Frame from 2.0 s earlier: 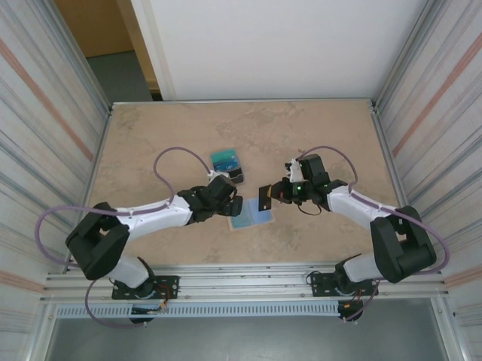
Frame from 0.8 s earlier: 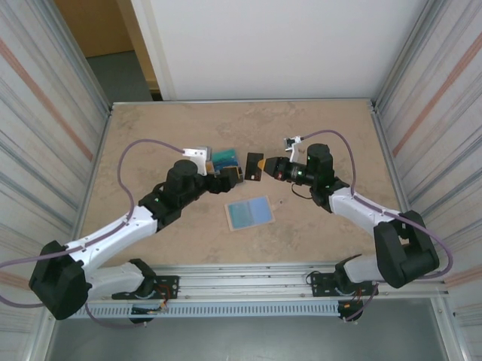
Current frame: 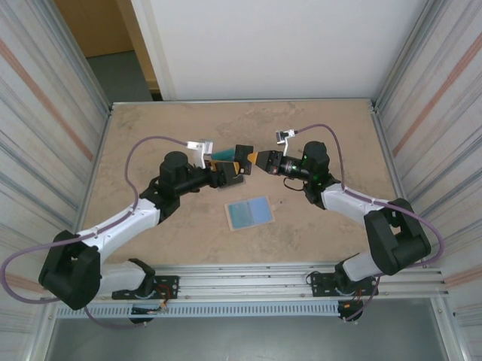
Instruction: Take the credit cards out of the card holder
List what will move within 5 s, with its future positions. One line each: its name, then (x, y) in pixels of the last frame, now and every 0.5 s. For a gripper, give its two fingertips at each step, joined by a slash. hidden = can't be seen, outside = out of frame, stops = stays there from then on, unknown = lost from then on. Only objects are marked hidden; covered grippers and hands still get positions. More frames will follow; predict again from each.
black credit card: (243, 159) (242, 160) (238, 156) (232, 154) (230, 160) (229, 167) (229, 171) stops
robot's left gripper: (228, 162)/(238, 164) (237, 163)/(238, 163) (236, 160)/(236, 160) (225, 155)/(226, 155) (231, 158)/(231, 158) (229, 166)/(229, 167) (228, 170)/(228, 170) (227, 167)/(228, 172) (226, 162)/(228, 169) (188, 158)/(211, 171) (169, 178)/(196, 180)
robot's right gripper: (249, 156)/(249, 156) (246, 158)/(246, 158) (247, 159)/(252, 160) (260, 169)/(272, 171) (263, 177)/(284, 180) (265, 176)/(290, 179) (265, 176)/(291, 179) (264, 177)/(290, 180) (261, 183)/(281, 183) (242, 206)/(255, 202) (231, 217)/(242, 212)

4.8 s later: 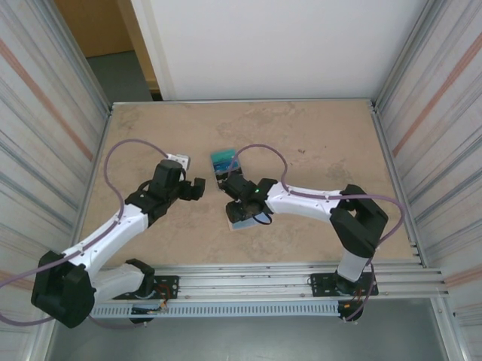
robot's left gripper: (172, 175)/(199, 179) (168, 179)/(196, 179) (169, 179)/(196, 179) (170, 179)/(197, 180) (171, 178)/(198, 180) (177, 180)/(205, 184) (195, 197)/(222, 202) (202, 206)/(227, 213) (205, 206)/(230, 212) stops
robot's right gripper: (233, 214)/(245, 209) (232, 220)/(243, 215) (233, 221)/(243, 216) (238, 217)/(242, 215) (245, 209)/(253, 206) (262, 206)/(270, 204) (267, 203)/(274, 202) (256, 200)/(261, 200) (249, 208)/(254, 208) stops

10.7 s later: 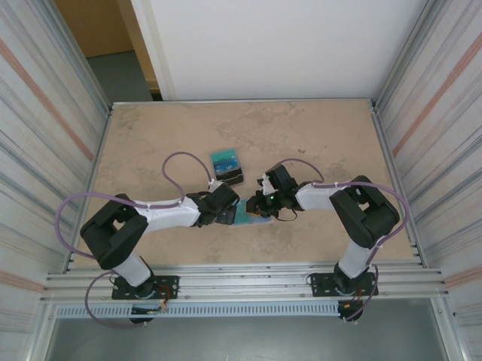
teal credit card: (241, 211) (241, 211) (242, 210) (243, 209) (243, 209) (244, 208) (247, 207) (254, 205) (257, 198) (251, 192) (249, 195)
robot's left gripper: (204, 205)/(229, 211) (204, 205)/(229, 211) (204, 205)/(229, 211) (204, 205)/(229, 210) (204, 205)/(229, 210) (204, 205)/(229, 210) (204, 205)/(229, 210) (204, 205)/(229, 210) (207, 192)/(232, 200) (228, 179)/(241, 196) (244, 189)/(247, 197)
robot's right gripper: (245, 211)/(248, 213) (242, 208)/(245, 210) (242, 207)/(245, 209) (245, 205)/(247, 207) (247, 204)/(249, 205) (248, 204)/(249, 205) (252, 203)/(252, 204) (261, 203)/(261, 203) (264, 194)/(264, 194) (257, 188)/(258, 188) (253, 192)/(253, 192)

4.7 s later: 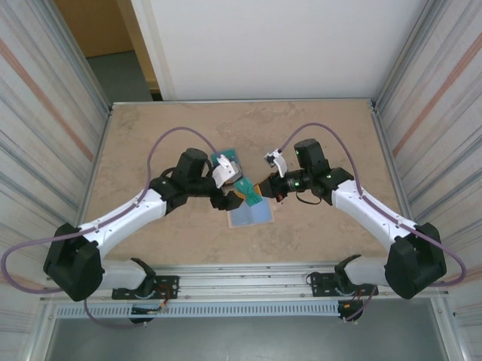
teal credit card: (248, 192) (248, 195) (246, 193) (242, 187) (239, 181) (240, 184) (241, 189) (243, 195) (232, 171) (222, 153) (223, 154)
robot's left gripper: (237, 179)/(245, 196) (246, 198)/(246, 198) (243, 194)/(243, 195) (236, 186)/(236, 186) (236, 183)/(237, 183) (229, 178)/(236, 191) (237, 172)/(240, 184) (241, 191)/(241, 192) (223, 165)/(223, 165) (220, 147)/(220, 147) (221, 146)/(221, 146)
robot's right gripper: (254, 188)/(254, 188) (253, 193)/(254, 193) (256, 192)/(264, 180) (251, 188)/(257, 180) (243, 184)/(243, 182) (246, 185)/(247, 184) (250, 194)/(250, 194) (251, 197)/(251, 197) (251, 193)/(263, 177) (258, 181)/(279, 170) (261, 181)/(285, 176)

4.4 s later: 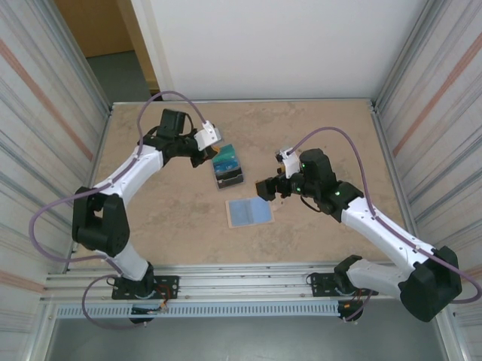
robot's left gripper: (219, 149)/(219, 149) (221, 146)/(221, 147) (223, 148)/(223, 148) (223, 151)/(223, 151) (222, 150)/(223, 153) (219, 142)/(223, 151) (190, 136)/(211, 153) (154, 166)/(181, 166) (154, 177)/(180, 174) stops
robot's right gripper: (257, 182)/(277, 171) (261, 181)/(285, 175) (264, 179)/(289, 175) (264, 179)/(289, 175) (264, 179)/(289, 176) (264, 180)/(286, 177) (261, 192)/(277, 189) (238, 207)/(250, 203) (228, 213)/(243, 208) (232, 216)/(243, 212) (232, 215)/(243, 211)

